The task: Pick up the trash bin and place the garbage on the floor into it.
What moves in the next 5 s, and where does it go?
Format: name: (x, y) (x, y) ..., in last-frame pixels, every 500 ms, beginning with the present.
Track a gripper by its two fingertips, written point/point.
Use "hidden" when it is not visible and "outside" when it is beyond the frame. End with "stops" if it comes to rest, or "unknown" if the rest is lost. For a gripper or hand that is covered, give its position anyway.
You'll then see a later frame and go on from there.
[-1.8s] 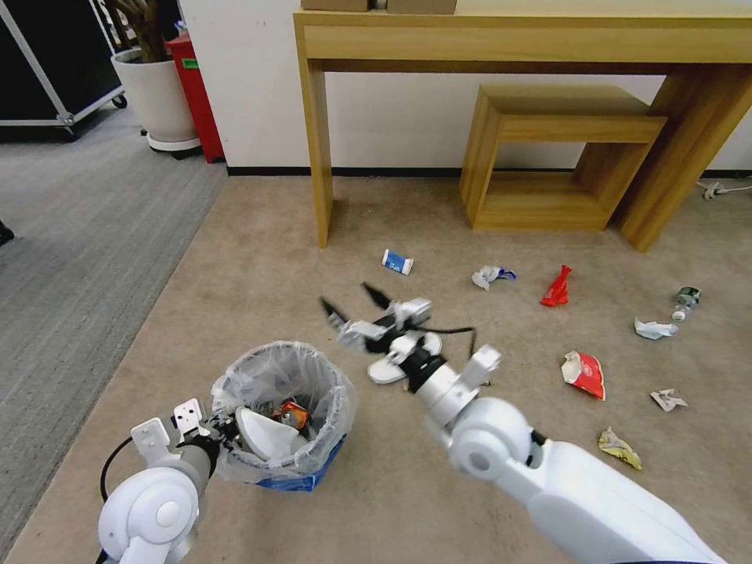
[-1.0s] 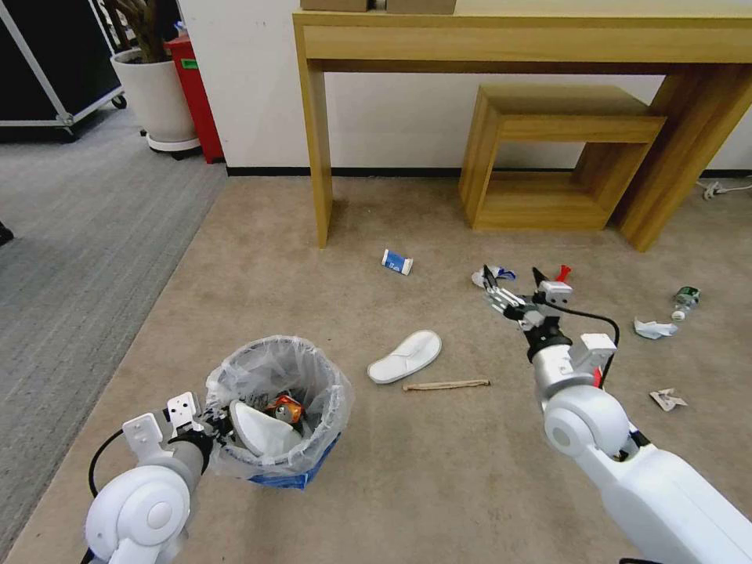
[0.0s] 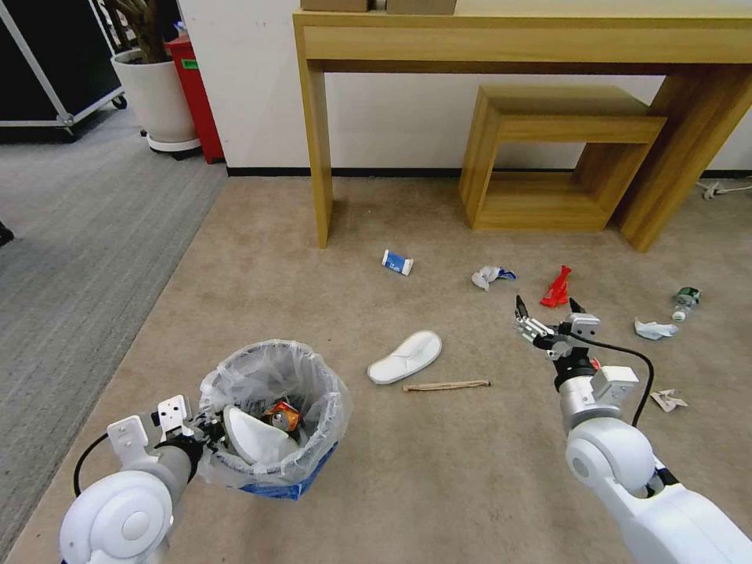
white slipper: (405, 357) (406, 369) (408, 382) (409, 399) (411, 418) (415, 445) stops
thin brown stick: (447, 385) (449, 399) (452, 413) (455, 433) (458, 454) (465, 485) stops
robot's right gripper: (572, 301)/(519, 297) (570, 304)/(517, 300) (567, 302)/(514, 299) (564, 304)/(512, 301) (561, 305)/(509, 302) (558, 304)/(506, 301) (540, 324)/(491, 318) (510, 401)/(465, 388) (459, 436)/(418, 421) (443, 446)/(405, 432) (428, 442)/(408, 435)

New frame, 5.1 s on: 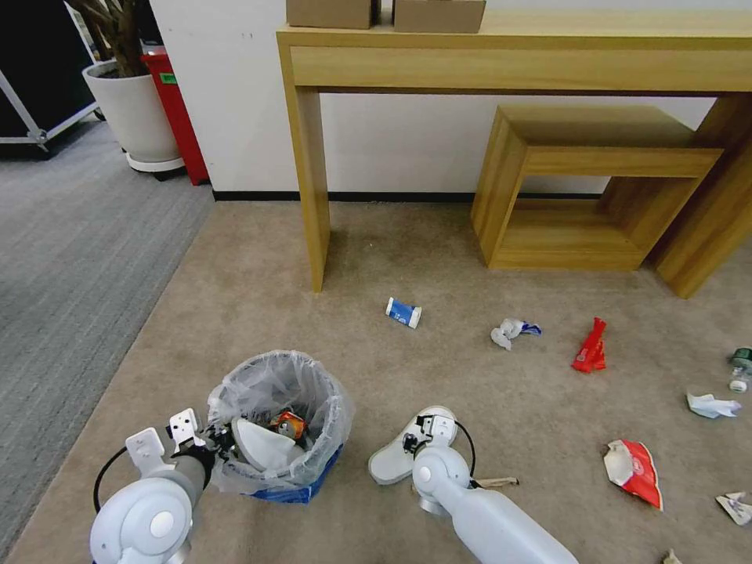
blue trash bin with plastic liner: (281, 425) (282, 425) (282, 423) (286, 418) (287, 412) (287, 410) (287, 408) (287, 408) (288, 409) (286, 411) (285, 414)
white slipper: (414, 445) (422, 433) (417, 377) (382, 276) (315, 280) (289, 335) (281, 350) (275, 371) (289, 390) (286, 391) (284, 395)
robot's left gripper: (230, 428)/(230, 427) (233, 427)/(233, 427) (229, 424)/(229, 424) (233, 419)/(234, 419) (235, 413)/(235, 413) (236, 412)/(237, 412) (236, 411)/(236, 410) (237, 411)/(237, 411) (238, 412)/(239, 412) (237, 414)/(237, 414) (232, 416)/(232, 416)
robot's right gripper: (426, 441)/(411, 436) (424, 438)/(421, 437) (440, 371)/(440, 371) (386, 263)/(386, 263) (327, 282)/(327, 282) (300, 329)/(300, 329) (286, 345)/(286, 346) (283, 369)/(283, 369) (299, 361)/(294, 378) (317, 316)/(295, 358) (445, 243)/(403, 254)

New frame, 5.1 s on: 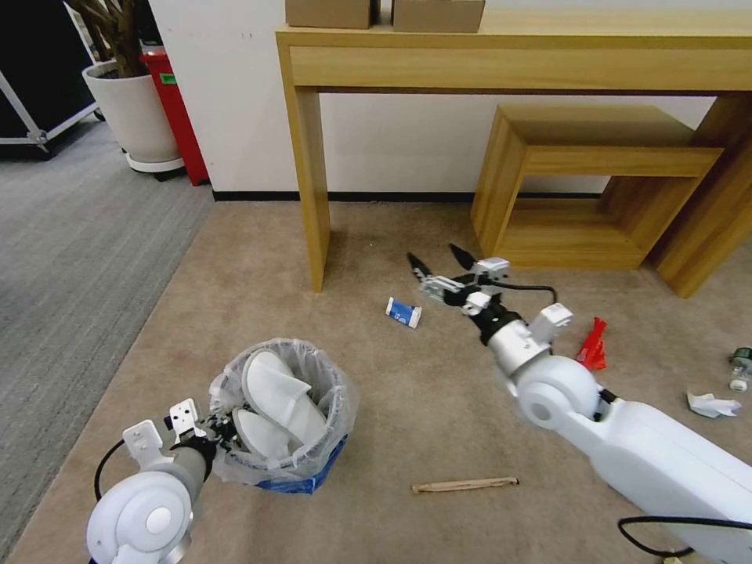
robot's left gripper: (232, 416)/(232, 416) (234, 416)/(234, 416) (236, 419)/(236, 418) (237, 422)/(237, 422) (238, 423)/(238, 423) (244, 424)/(244, 424) stops
robot's right gripper: (459, 248)/(417, 255) (500, 293)/(459, 311) (497, 364)/(477, 408) (529, 394)/(511, 437) (534, 423)/(511, 463) (513, 450)/(492, 490) (488, 454)/(474, 497) (475, 456)/(464, 500) (460, 458)/(450, 497) (454, 465)/(447, 491) (448, 472)/(445, 483)

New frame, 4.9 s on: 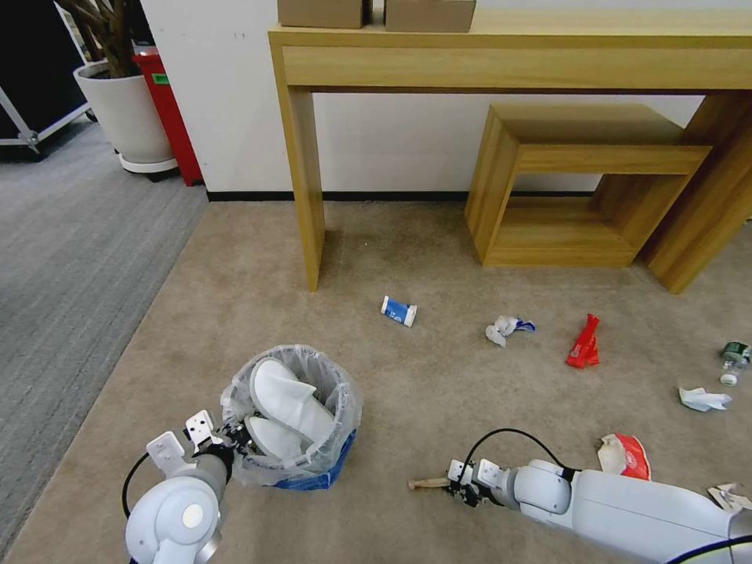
thin brown stick: (459, 483) (462, 470) (463, 458) (444, 387) (398, 326) (335, 316) (296, 346) (283, 368) (276, 385) (286, 390) (288, 408)
robot's right gripper: (449, 471)/(446, 484) (447, 465)/(447, 466) (443, 451)/(443, 451) (441, 385)/(441, 385) (390, 305)/(390, 305) (326, 304)/(325, 304) (289, 338)/(289, 338) (281, 360)/(281, 361) (273, 380)/(273, 380) (285, 384)/(285, 384) (290, 374)/(275, 405)

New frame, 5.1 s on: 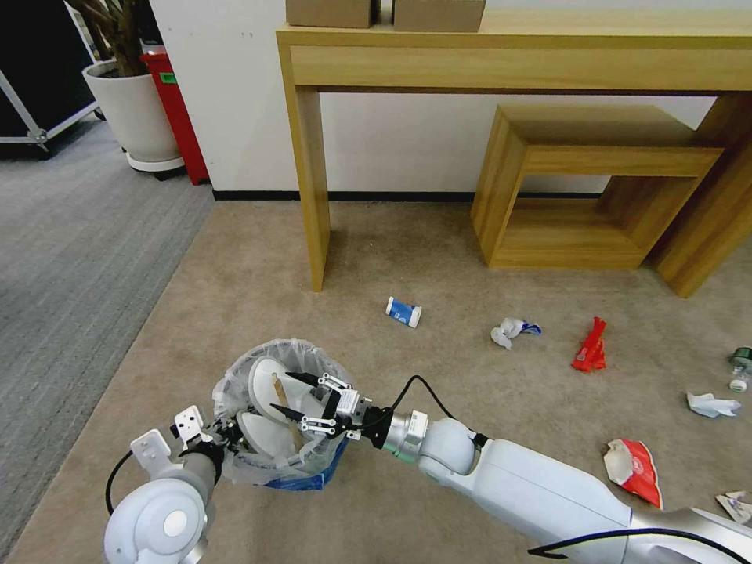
blue trash bin with plastic liner: (283, 415) (281, 415) (276, 415) (267, 411) (258, 408) (250, 405) (247, 400) (249, 399) (256, 404) stops
white slipper: (287, 397) (285, 399) (280, 399) (273, 394) (265, 393) (258, 391) (256, 387) (255, 395) (262, 405) stops
thin brown stick: (288, 412) (285, 415) (281, 417) (278, 416) (271, 416) (265, 415) (266, 412) (282, 418) (293, 424) stops
robot's left gripper: (237, 420)/(237, 419) (232, 420)/(232, 420) (226, 414)/(226, 414) (208, 406)/(208, 406) (196, 401)/(196, 401) (196, 398)/(196, 398) (194, 394)/(195, 394) (195, 394)/(195, 394) (201, 398)/(202, 398) (206, 401)/(206, 401) (207, 401)/(207, 400)
robot's right gripper: (292, 371)/(274, 407) (325, 306)/(289, 347) (465, 222)/(418, 232) (599, 270)/(541, 267) (646, 304)/(584, 296) (644, 306)/(580, 298) (623, 310)/(561, 305) (606, 326)/(545, 321) stops

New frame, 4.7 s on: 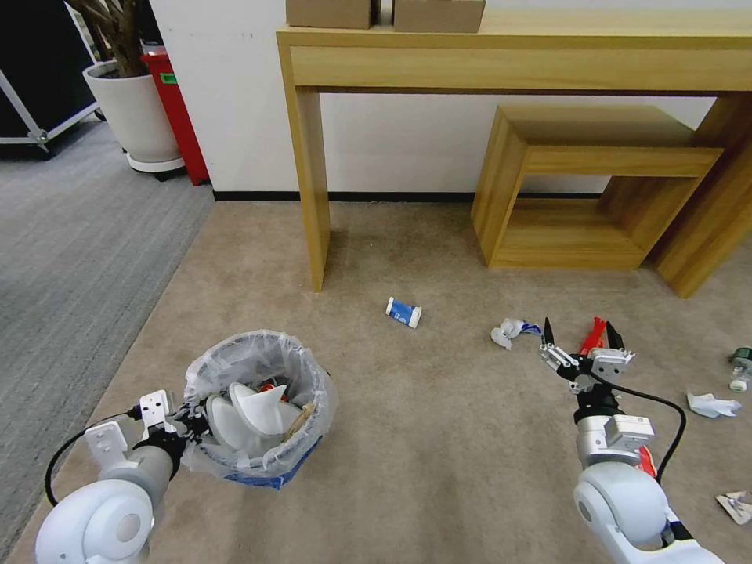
robot's left gripper: (206, 401)/(207, 401) (208, 401)/(209, 401) (208, 400)/(208, 400) (209, 401)/(209, 401) (209, 401)/(210, 401) (211, 402)/(211, 402) (214, 405)/(215, 405) (214, 409)/(214, 408) (216, 412)/(217, 412) (216, 416)/(216, 416) (213, 419)/(213, 419)
robot's right gripper: (610, 325)/(549, 320) (610, 328)/(549, 323) (608, 328)/(547, 323) (608, 330)/(547, 324) (607, 329)/(546, 324) (599, 328)/(539, 324) (594, 325)/(535, 323) (588, 326)/(530, 326) (516, 353)/(471, 358) (476, 393)/(437, 405) (456, 390)/(425, 412)

